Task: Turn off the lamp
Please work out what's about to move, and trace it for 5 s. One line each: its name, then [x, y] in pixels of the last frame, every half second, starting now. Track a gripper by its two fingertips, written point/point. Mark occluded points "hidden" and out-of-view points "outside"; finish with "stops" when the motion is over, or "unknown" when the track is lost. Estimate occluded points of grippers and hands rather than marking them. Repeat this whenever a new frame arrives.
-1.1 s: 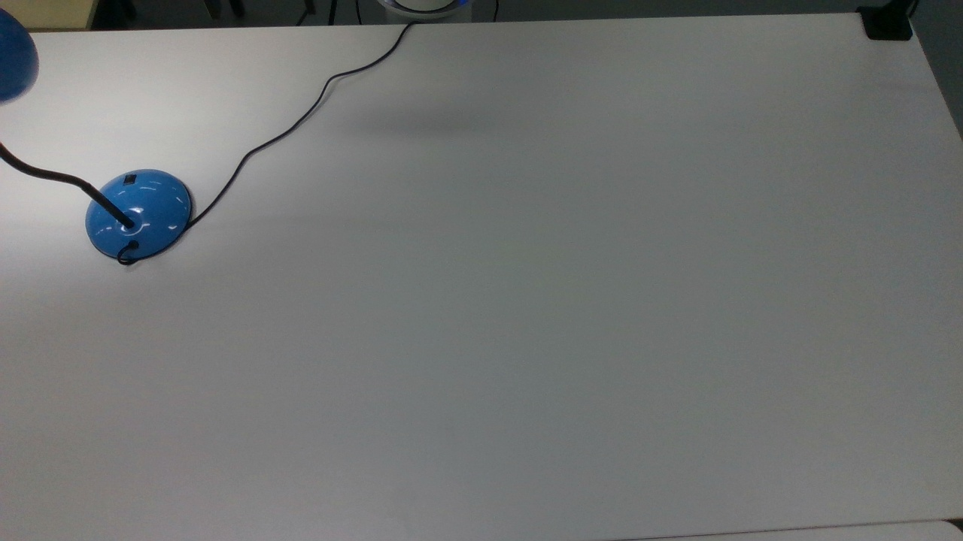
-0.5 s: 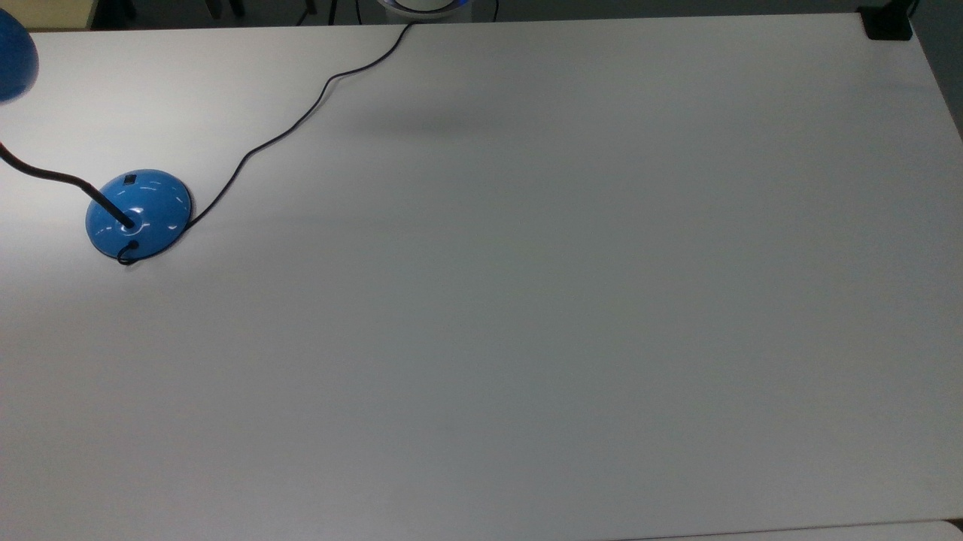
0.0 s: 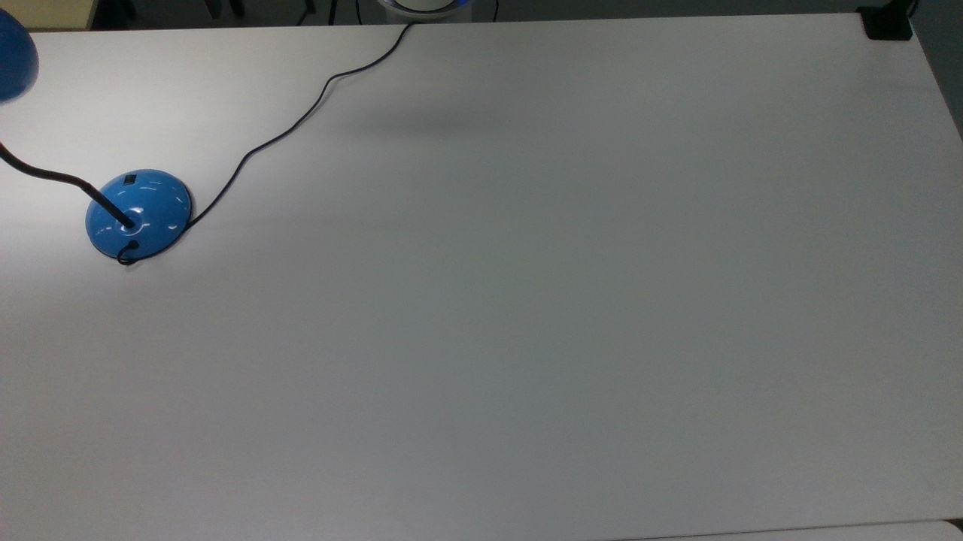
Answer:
black robot gripper: outside outside [147, 56]/[178, 51] [150, 91]/[156, 89] [150, 141]/[156, 139] [133, 157]/[139, 154] [121, 170]/[127, 168] [117, 180]/[124, 177] stops

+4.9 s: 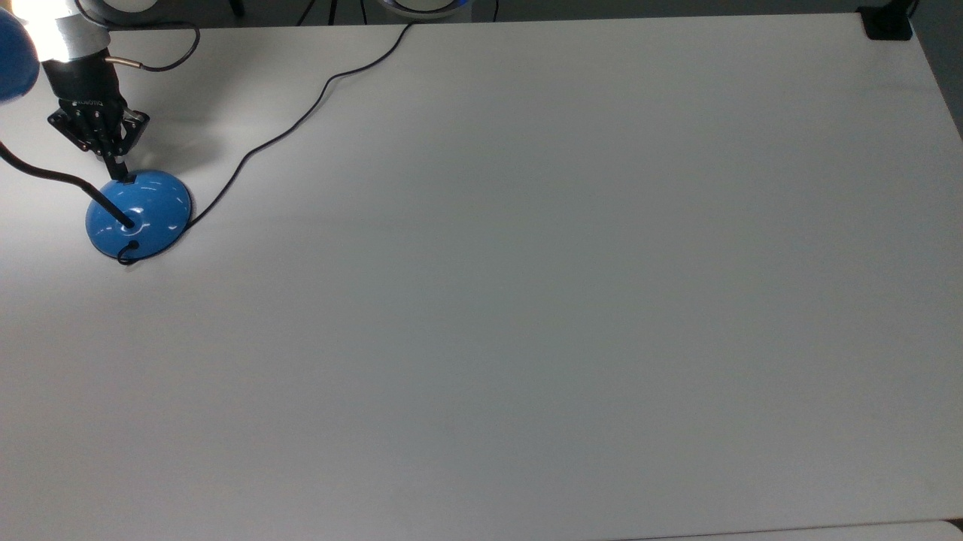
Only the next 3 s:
black robot gripper: [116, 180]/[123, 177] [120, 180]/[128, 177] [129, 164]/[136, 162] outside outside outside outside

